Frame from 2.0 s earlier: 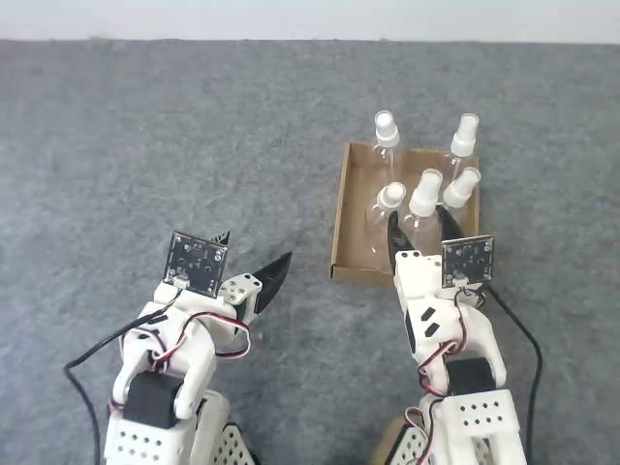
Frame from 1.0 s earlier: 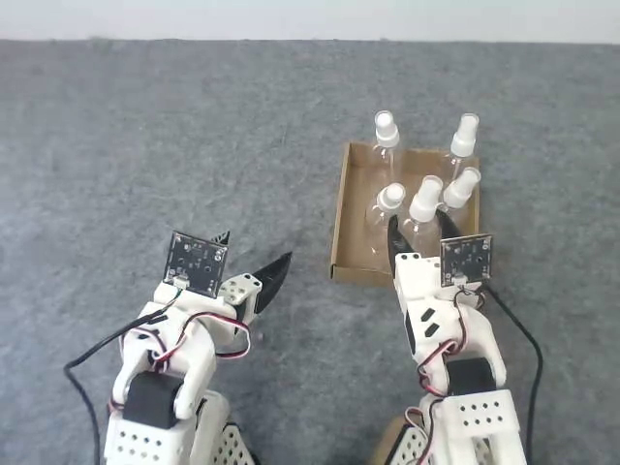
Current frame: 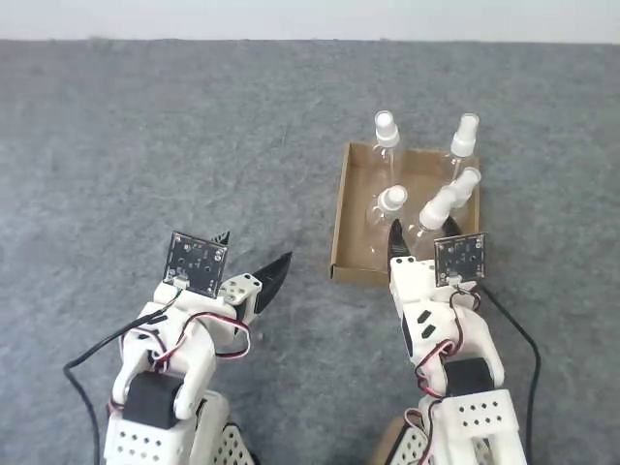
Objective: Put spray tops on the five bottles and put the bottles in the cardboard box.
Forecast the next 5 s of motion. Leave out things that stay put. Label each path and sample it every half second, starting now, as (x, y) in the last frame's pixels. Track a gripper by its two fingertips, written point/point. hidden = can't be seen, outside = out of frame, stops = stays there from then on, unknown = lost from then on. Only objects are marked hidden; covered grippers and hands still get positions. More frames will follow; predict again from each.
left gripper: (230, 231)/(292, 252) (230, 231)/(292, 252) (230, 231)/(292, 252) (230, 231)/(292, 252) (230, 231)/(292, 252) (230, 231)/(292, 252) (230, 231)/(292, 252) (230, 231)/(292, 252) (202, 238)/(245, 249) (167, 248)/(187, 246) (152, 266)/(169, 264)
right gripper: (396, 219)/(447, 214) (395, 220)/(448, 215) (395, 225)/(458, 217) (394, 234)/(462, 224) (394, 243)/(463, 233) (396, 247)/(464, 238) (400, 257)/(465, 245) (404, 270)/(468, 256) (430, 282)/(473, 274) (455, 297)/(475, 294) (454, 306)/(470, 302)

